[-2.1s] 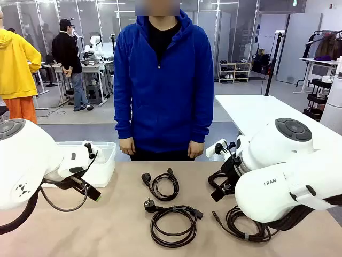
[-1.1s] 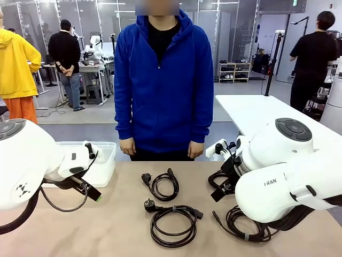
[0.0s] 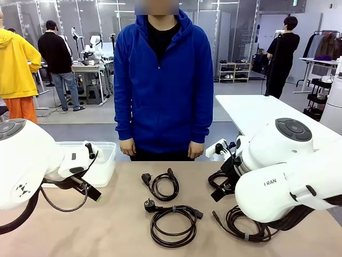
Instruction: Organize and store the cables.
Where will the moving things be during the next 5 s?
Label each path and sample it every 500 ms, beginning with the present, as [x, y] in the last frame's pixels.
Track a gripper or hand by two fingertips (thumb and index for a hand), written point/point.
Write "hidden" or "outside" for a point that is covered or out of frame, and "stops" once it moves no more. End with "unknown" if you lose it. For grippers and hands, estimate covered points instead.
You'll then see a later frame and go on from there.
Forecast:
small coiled black power cord: [162, 185] [162, 185] [162, 185] [162, 185] [162, 185] [162, 185] [162, 185] [162, 185] [160, 174] [185, 126] [214, 106]
hand on the left: [135, 153]/[132, 155] [135, 153]/[132, 155] [135, 153]/[133, 155] [136, 152]/[133, 155] [137, 152]/[134, 155] [140, 152]/[138, 154] [141, 152]/[139, 154] [129, 153]/[127, 155] outside [135, 160]/[131, 163] [208, 112]/[211, 121]
hand on the right: [188, 156]/[191, 158] [188, 156]/[191, 158] [188, 156]/[191, 158] [189, 156]/[192, 158] [190, 157]/[193, 159] [189, 156]/[192, 159] [179, 159]/[182, 164] [169, 186]/[181, 192] [168, 170]/[175, 171] [182, 117]/[185, 124] [215, 96]/[214, 104]
robot's left gripper: [98, 197]/[80, 185] [87, 171]/[71, 158] [32, 141]/[24, 127] outside outside stops
robot's right gripper: [233, 184]/[215, 197] [254, 154]/[235, 166] [307, 133]/[291, 146] outside/[340, 146] outside stops

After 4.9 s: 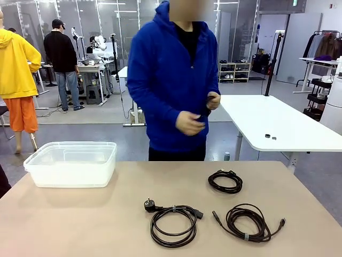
small coiled black power cord: [209, 108] [237, 101] [238, 99] hidden hidden [229, 106] [215, 109] [186, 107] [160, 102] [153, 101] [162, 103]
grey velcro cable tie: [267, 136] [267, 136] [267, 136] [267, 135] [266, 135] [239, 132] hidden hidden hidden hidden [157, 108]
hand on the left: [200, 116]/[205, 125] [238, 100]/[238, 106] [240, 97]/[240, 105] [251, 114]/[250, 120] [262, 130]/[260, 135] [240, 129]/[238, 133] [217, 112]/[216, 118] [187, 108]/[185, 113] [160, 107]/[159, 112] [151, 107]/[151, 112] [156, 108]/[158, 112]
hand on the right: [208, 95]/[208, 104] [242, 96]/[239, 102] outside outside outside [232, 104]/[230, 110] [220, 105]/[216, 115] [192, 105]/[186, 116] [166, 103]/[160, 112] [159, 101]/[153, 110] [169, 101]/[161, 110]
robot's left gripper: outside [5, 156]/[2, 136] [102, 161]/[103, 134] [138, 162]/[139, 136] [137, 162]/[138, 136] [154, 191]/[154, 167] [163, 201]/[162, 178] [177, 209]/[176, 188] [175, 212]/[174, 198] [174, 213]/[174, 208] [174, 213]/[174, 209]

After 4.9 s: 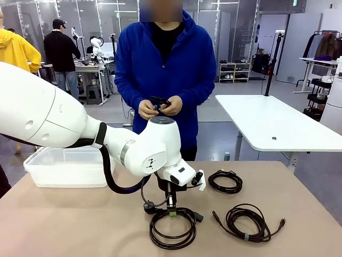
small coiled black power cord: [161, 103] [165, 102] [169, 100] [169, 105] [167, 104] [167, 102] [167, 101] [169, 100] [170, 101] stops
large coiled black power cord: [173, 225] [161, 208] [150, 191] [151, 195] [104, 161] [83, 154] [66, 151] [73, 163] [76, 170] stops
grey velcro cable tie: [157, 108] hidden hidden hidden [160, 97] [163, 93] [165, 90] [167, 90] stops
hand on the left: [155, 109]/[158, 113] [160, 106]/[162, 110] [165, 103]/[166, 107] [163, 104]/[166, 109] [159, 95]/[162, 102] [161, 91]/[163, 97] [162, 88]/[164, 93] [165, 88]/[167, 91] stops
hand on the right: [168, 101]/[160, 110] [172, 101]/[164, 109] [175, 101]/[167, 108] [175, 103]/[169, 113] [174, 106]/[167, 114] [175, 96]/[166, 103] [176, 87]/[165, 95] [170, 85]/[164, 96] [168, 88]/[162, 96] stops
robot's left gripper: [174, 213]/[174, 208] [167, 195]/[167, 191] [153, 173]/[154, 169] [153, 176]/[153, 173] [105, 146]/[106, 144] [75, 133]/[76, 131] [66, 141]/[65, 139] [68, 144]/[66, 139] [68, 143]/[65, 136] stops

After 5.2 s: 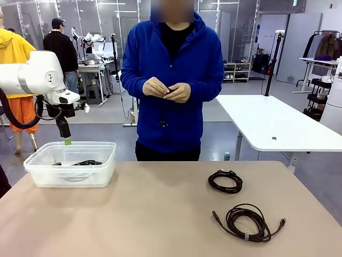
small coiled black power cord: [171, 103] [172, 104] [173, 102] [173, 103] [173, 104] [174, 104] [175, 104] [176, 105] [179, 106] [181, 106] [184, 108]
grey velcro cable tie: [168, 90] [167, 89] [165, 84] [165, 85] [167, 87] [169, 89] [170, 88] [171, 85] [175, 88] [181, 94] [185, 96]
hand on the left: [167, 89]/[169, 92] [167, 86]/[169, 89] [165, 84]/[167, 87] [165, 85]/[167, 88] [166, 86]/[168, 89] [168, 87]/[169, 89] [169, 85]/[171, 88] [171, 84]/[174, 89] [174, 87]/[177, 91] [179, 91]/[180, 94] [183, 92]/[185, 98]
hand on the right: [169, 88]/[164, 97] [169, 86]/[166, 92] [168, 85]/[166, 89] [168, 86]/[166, 91] [169, 87]/[167, 92] [170, 88]/[169, 94] [171, 87]/[170, 93] [175, 89]/[174, 95] [179, 88]/[176, 94] [185, 86]/[180, 93] [187, 92]/[184, 99]
robot's left gripper: [68, 144]/[65, 136] [63, 138]/[58, 131] [49, 133]/[39, 127] [41, 158]/[39, 142] [25, 172]/[27, 152] stops

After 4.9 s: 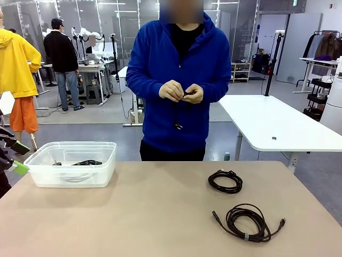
small coiled black power cord: [183, 106] [189, 114] [194, 109] [174, 142] [157, 182] [158, 187] stops
tightly coiled black cable: [225, 182] [225, 182] [225, 182] [225, 182] [225, 182] [225, 182] [225, 182] [225, 182] [225, 182] [225, 182] [222, 173]
grey velcro cable tie: [184, 95] [190, 103] [199, 103] [175, 146] [154, 197] [159, 201] stops
hand on the left: [181, 90]/[183, 96] [188, 100]/[190, 104] [189, 109]/[194, 112] [166, 136]/[160, 141] [149, 177]/[143, 179] [156, 167]/[151, 170] [161, 151]/[160, 156] [161, 158]/[158, 161] [160, 158]/[156, 160] [162, 148]/[160, 150] outside
hand on the right: [186, 90]/[183, 97] [191, 100]/[189, 107] [203, 101]/[200, 105] [183, 131]/[181, 145] [182, 149]/[179, 160] [202, 148]/[200, 153] [205, 146]/[206, 151] [211, 151]/[212, 156] [220, 154]/[222, 159] [216, 165]/[223, 171] [209, 165]/[216, 171]
robot's left gripper: [25, 172]/[27, 152] [25, 172]/[27, 152] [25, 172]/[27, 152] [25, 172]/[27, 152] [25, 172]/[27, 152] [25, 172]/[27, 152] [25, 172]/[27, 152] [42, 171]/[48, 149] [91, 167]/[100, 143] [138, 171]/[142, 150] [157, 167]/[157, 149]

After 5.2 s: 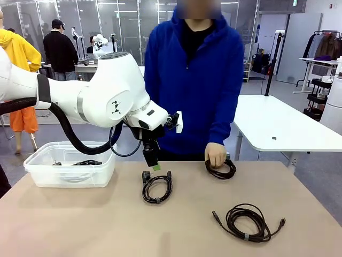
small coiled black power cord: [157, 187] [157, 187] [157, 187] [157, 187] [157, 187] [157, 188] [158, 188] [161, 186] [162, 178] [160, 164] [160, 164]
tightly coiled black cable: [221, 167] [206, 142] [192, 116] [184, 103] [187, 107] [185, 104] [183, 100] [191, 108] [200, 108] [204, 101] [206, 101]
hand on the left: outside outside outside [175, 96]/[177, 110] [180, 99]/[177, 109] [178, 100]/[177, 107] [175, 100]/[179, 107] [182, 106]/[185, 113] [183, 102]/[197, 110] [188, 92]/[198, 104] [198, 100]/[198, 106]
hand on the right: [207, 161]/[213, 166] [201, 133]/[203, 142] [194, 105]/[193, 119] [190, 91]/[188, 105] [188, 96]/[189, 105] [185, 96]/[185, 105] [184, 95]/[182, 107] [200, 102]/[196, 111] [201, 102]/[201, 111] [207, 96]/[205, 106] [212, 97]/[208, 105]
robot's left gripper: [158, 167]/[157, 148] [157, 167]/[157, 149] [156, 182]/[155, 165] [158, 189]/[156, 174] [160, 200]/[158, 185] [159, 205]/[158, 197] [159, 203]/[159, 199] [160, 201]/[160, 199] [160, 186]/[160, 184] [157, 162]/[157, 161] [157, 163]/[157, 161]

